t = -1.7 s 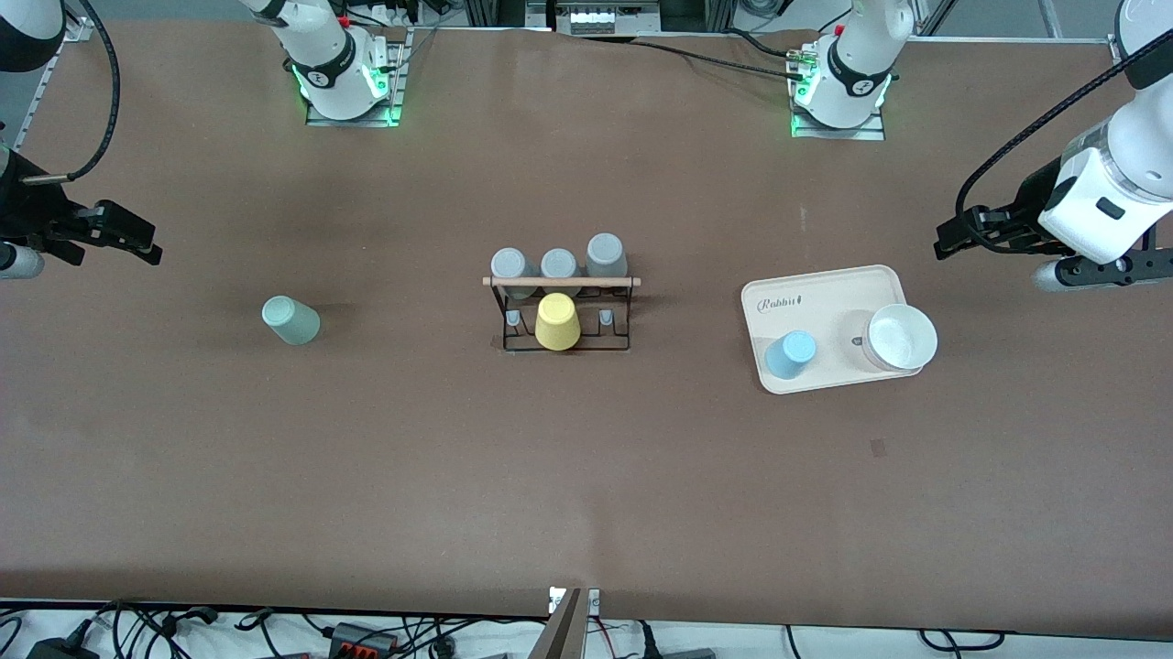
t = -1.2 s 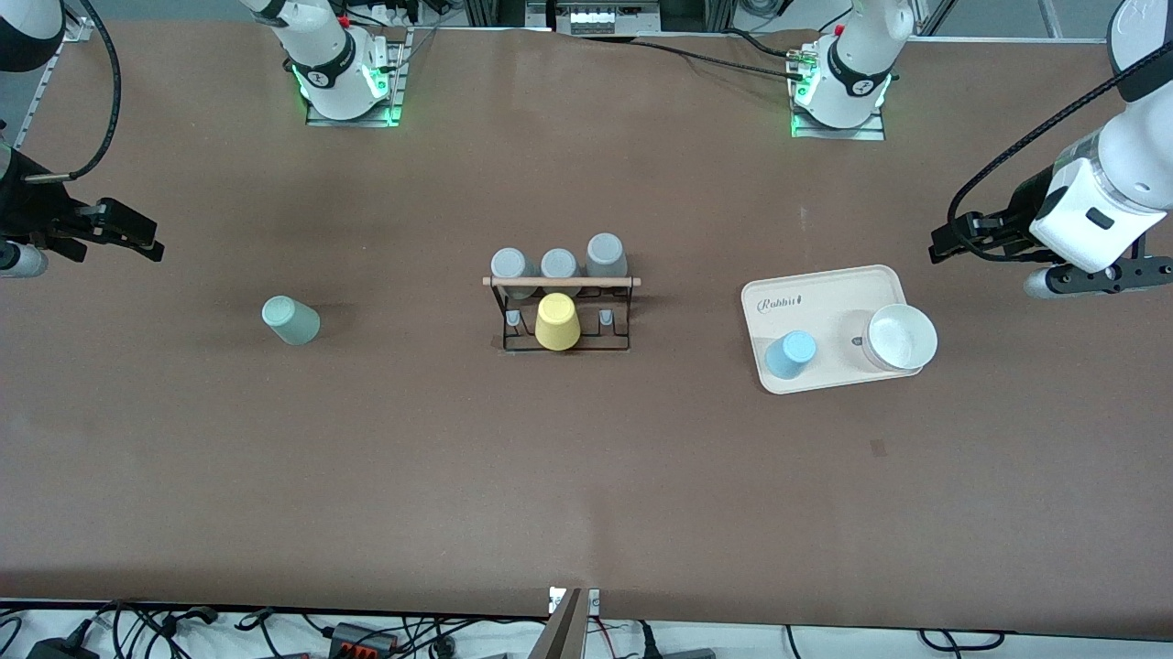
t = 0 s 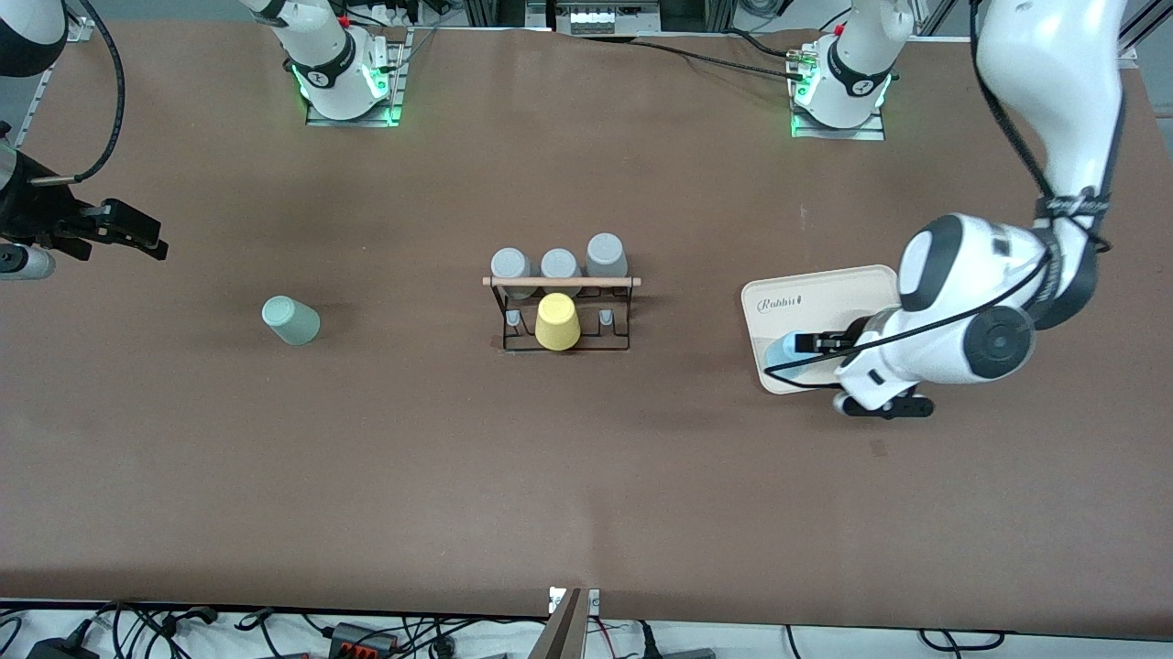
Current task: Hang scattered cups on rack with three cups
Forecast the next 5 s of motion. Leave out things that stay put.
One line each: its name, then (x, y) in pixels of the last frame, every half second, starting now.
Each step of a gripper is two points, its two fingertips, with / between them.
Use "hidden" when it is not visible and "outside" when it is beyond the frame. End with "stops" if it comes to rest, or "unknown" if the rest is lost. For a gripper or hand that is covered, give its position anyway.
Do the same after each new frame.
light blue cup: (790, 355) (790, 355) (790, 355) (786, 359) (743, 352) (654, 321) hidden hidden (605, 324) stops
robot's left gripper: (803, 344)/(856, 344) (777, 351)/(827, 354) (775, 344)/(821, 348) (780, 347)/(813, 349) (734, 319)/(772, 323) (629, 280)/(668, 280) (596, 292)/(634, 293) (589, 294)/(626, 297) (585, 314)/(633, 318) (740, 343)/(804, 339) (815, 320)/(882, 313)
robot's right gripper: (91, 254)/(161, 253) (97, 257)/(166, 256) (96, 257)/(166, 256) (97, 257)/(167, 256) (97, 257)/(166, 256) (96, 257)/(166, 257) (96, 258)/(165, 257) (95, 257)/(165, 257) (95, 257)/(164, 257) (100, 260)/(169, 260) (126, 276)/(192, 274)

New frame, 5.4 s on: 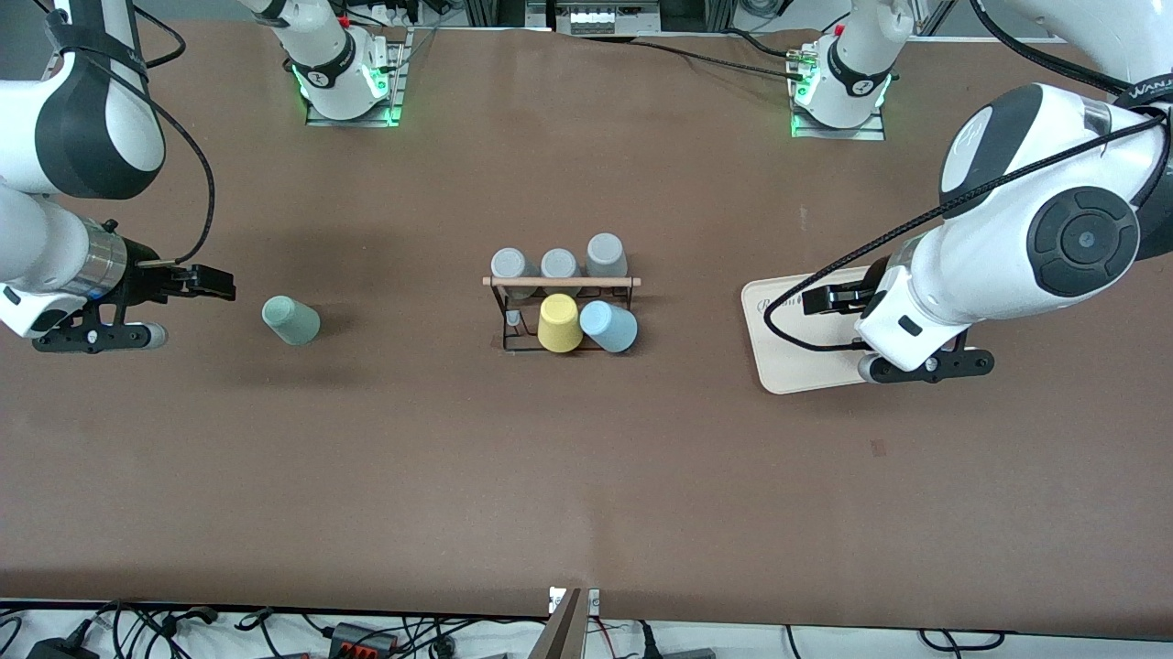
pale green cup: (291, 320) (291, 320) (291, 320) (291, 320) (291, 320) (291, 320) (291, 320) (289, 323) (289, 333) (329, 343) (409, 336)
robot's left gripper: (814, 305)/(881, 300) (795, 292)/(863, 290) (785, 288)/(853, 287) (780, 288)/(849, 288) (779, 290)/(848, 290) (787, 294)/(856, 294) (836, 263)/(907, 260) (921, 232)/(991, 233) (938, 241)/(1009, 242) (933, 237)/(1002, 232) (931, 236)/(999, 231)
robot's right gripper: (167, 296)/(229, 293) (177, 300)/(239, 296) (184, 306)/(245, 303) (199, 316)/(257, 313) (235, 317)/(288, 316) (250, 312)/(298, 311) (254, 310)/(301, 310) (259, 311)/(301, 311) (259, 325)/(292, 324) (295, 337)/(334, 329) (400, 315)/(440, 309)

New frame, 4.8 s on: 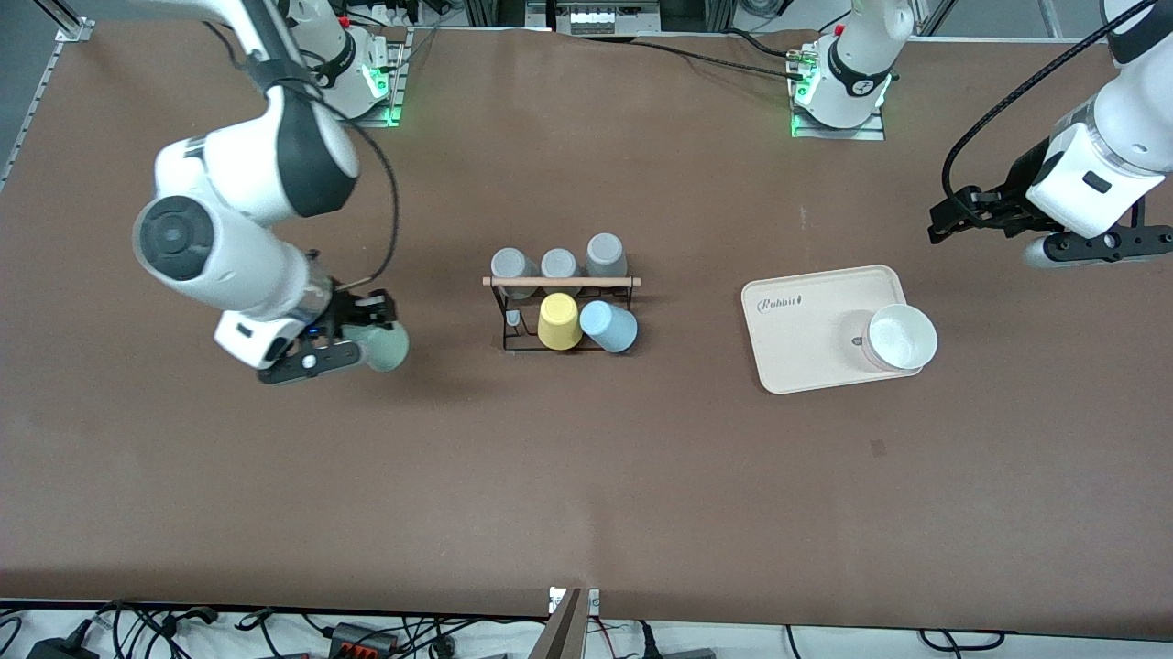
pale green cup: (378, 342) (447, 329) (498, 322) (508, 325) stops
robot's left gripper: (933, 237)/(1002, 232) (931, 236)/(1000, 231) (937, 230)/(1006, 224) (945, 229)/(1017, 225) (947, 229)/(1020, 224) (948, 229)/(1020, 224) (951, 228)/(1024, 225) (961, 229)/(1034, 226) stops
robot's right gripper: (348, 333)/(387, 324) (438, 300)/(479, 298) (473, 303)/(511, 304) (494, 307)/(532, 308) (501, 308)/(538, 309) (500, 309)/(537, 310) (502, 312)/(538, 313) (499, 312)/(539, 314) (467, 322)/(522, 328) (358, 352)/(415, 366) (203, 366)/(264, 376)

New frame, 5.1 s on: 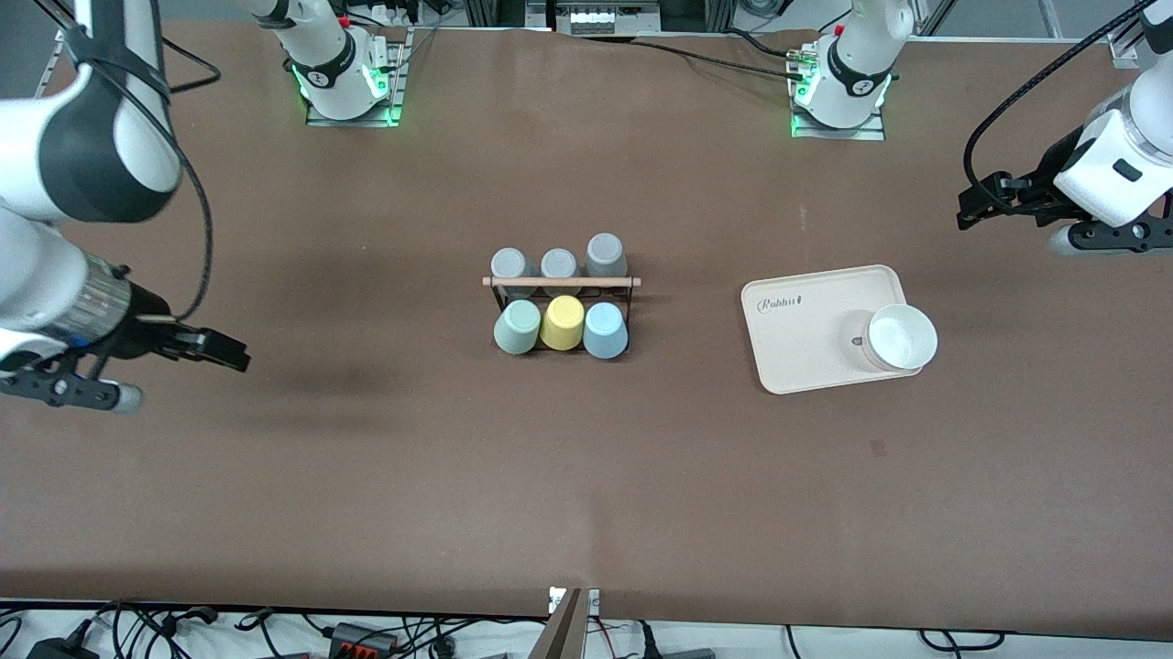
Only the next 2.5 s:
robot's right gripper: (183, 354)/(244, 364) (106, 329)/(172, 337) (52, 314)/(129, 316) (84, 273)/(156, 274) (95, 264)/(166, 264) (95, 263)/(166, 263)

